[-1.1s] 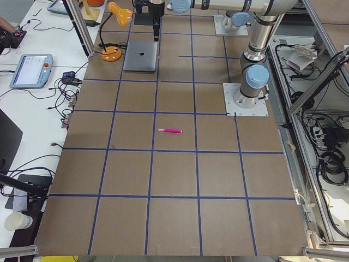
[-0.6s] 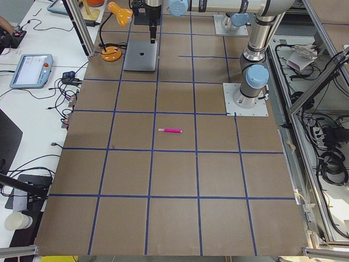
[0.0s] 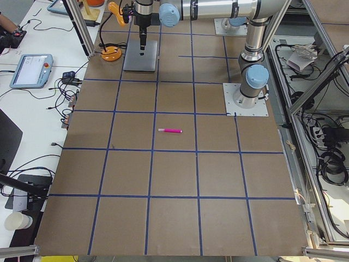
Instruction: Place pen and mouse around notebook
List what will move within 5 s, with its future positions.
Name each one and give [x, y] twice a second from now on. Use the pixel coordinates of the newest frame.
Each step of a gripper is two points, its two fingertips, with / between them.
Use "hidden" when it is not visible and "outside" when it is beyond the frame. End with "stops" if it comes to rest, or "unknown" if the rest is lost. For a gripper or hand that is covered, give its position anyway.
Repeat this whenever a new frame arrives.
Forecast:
pink pen: [170, 130] [170, 130] [170, 130] [170, 130] [170, 130] [170, 130] [170, 130] [170, 130] [170, 130] [171, 130] [169, 110]
white computer mouse: hidden hidden hidden [173, 7] [173, 7] [173, 7] [173, 7] [173, 7] [173, 6] [170, 2] [157, 4]
left gripper: outside outside outside outside outside outside [172, 8]/[172, 4] [172, 9]/[172, 4] [172, 8]/[172, 4] [170, 5]/[170, 1] [156, 7]/[156, 3]
right gripper: [142, 50]/[143, 44] [131, 53]/[132, 48] [125, 59]/[126, 54] [120, 66]/[121, 60] [126, 75]/[127, 68] [143, 103]/[144, 95] [160, 131]/[161, 122] [165, 136]/[166, 130] [166, 133]/[167, 129] [168, 133]/[168, 129] [170, 112]/[168, 109]

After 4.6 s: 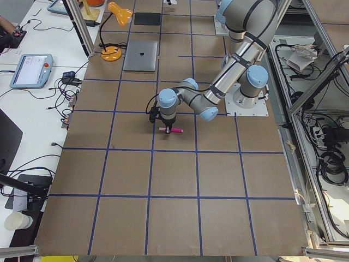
pink pen: [171, 130] [169, 107] [168, 79] [168, 60] [169, 56] [170, 56] stops
white computer mouse: [170, 2] [154, 4] [148, 13] [145, 18] stops
left gripper: [170, 4]/[170, 1] [154, 8]/[154, 3] [147, 15]/[147, 11] [143, 20]/[144, 16] [143, 20]/[144, 16] [143, 20]/[144, 16] [143, 20]/[144, 16] [143, 20]/[144, 16] stops
right gripper: [168, 133]/[168, 129] [170, 109]/[168, 106] [170, 80]/[167, 78] [170, 61]/[167, 60] [170, 56]/[167, 55] [169, 51]/[168, 49] [168, 47]/[169, 43] [168, 46]/[168, 41] [167, 50]/[167, 44] [166, 48]/[165, 43] [164, 45]/[164, 40]

